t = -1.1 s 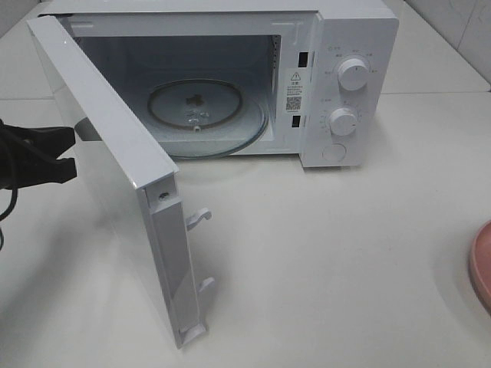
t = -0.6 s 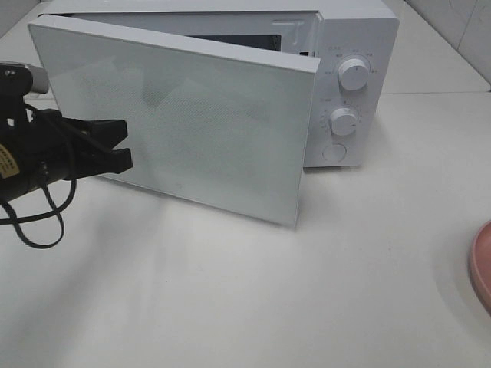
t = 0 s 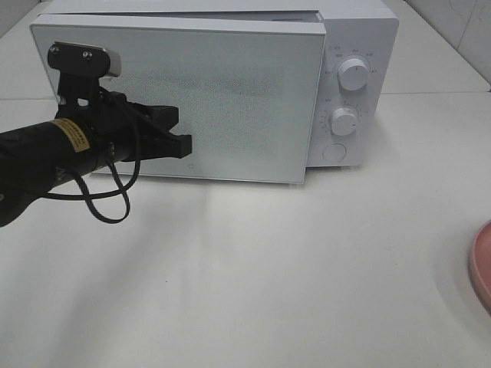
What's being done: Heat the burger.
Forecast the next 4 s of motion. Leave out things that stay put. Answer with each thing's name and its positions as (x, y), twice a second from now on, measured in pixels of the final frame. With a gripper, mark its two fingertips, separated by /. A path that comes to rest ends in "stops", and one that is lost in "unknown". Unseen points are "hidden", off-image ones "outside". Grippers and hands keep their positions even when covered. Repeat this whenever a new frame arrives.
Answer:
black robot gripper: (190, 145)/(178, 116) (219, 129)/(203, 105) (269, 134)/(250, 112) (294, 130)/(272, 107) (313, 133)/(290, 120) (260, 213)/(270, 194) (152, 243)/(163, 230) (59, 224)/(71, 210) outside

